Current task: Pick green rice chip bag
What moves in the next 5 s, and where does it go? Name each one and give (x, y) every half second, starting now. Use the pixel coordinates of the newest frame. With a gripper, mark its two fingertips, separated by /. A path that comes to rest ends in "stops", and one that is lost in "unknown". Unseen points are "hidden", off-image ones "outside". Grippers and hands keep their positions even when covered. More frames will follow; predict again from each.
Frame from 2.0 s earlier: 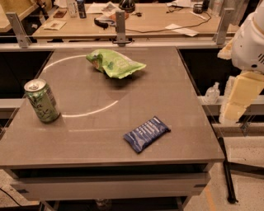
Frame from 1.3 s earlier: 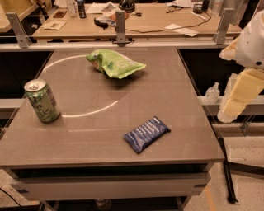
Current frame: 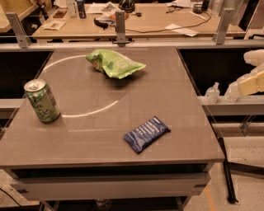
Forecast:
robot gripper: (230, 93)/(245, 57) (224, 90)/(240, 53) (207, 81)/(224, 39) (184, 70)/(205, 31) (168, 65)/(190, 31) (155, 64)/(177, 35) (145, 66)/(169, 40) (142, 68)/(168, 43) (139, 71)/(167, 47) (134, 71)/(160, 47) (127, 75)/(150, 49)

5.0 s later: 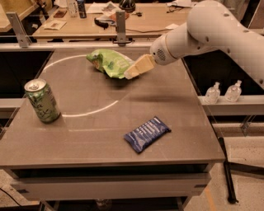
robot gripper: (127, 75)/(150, 49) (119, 75)/(139, 46) (113, 76)/(128, 45) (111, 79)/(126, 47) (110, 82)/(124, 52) (109, 85)/(123, 57) (110, 87)/(121, 61) (109, 85)/(118, 67) (109, 85)/(117, 69) stops

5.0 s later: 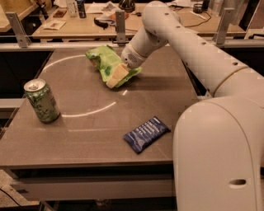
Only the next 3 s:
green rice chip bag: (112, 66) (112, 66) (112, 66) (111, 52) (109, 38) (109, 26) (110, 17)
robot gripper: (110, 85)/(117, 70) (110, 85)/(117, 70) (110, 85)/(117, 70) (112, 74)/(119, 58) (114, 62)/(120, 47) (115, 50)/(121, 34) (113, 34)/(120, 18)

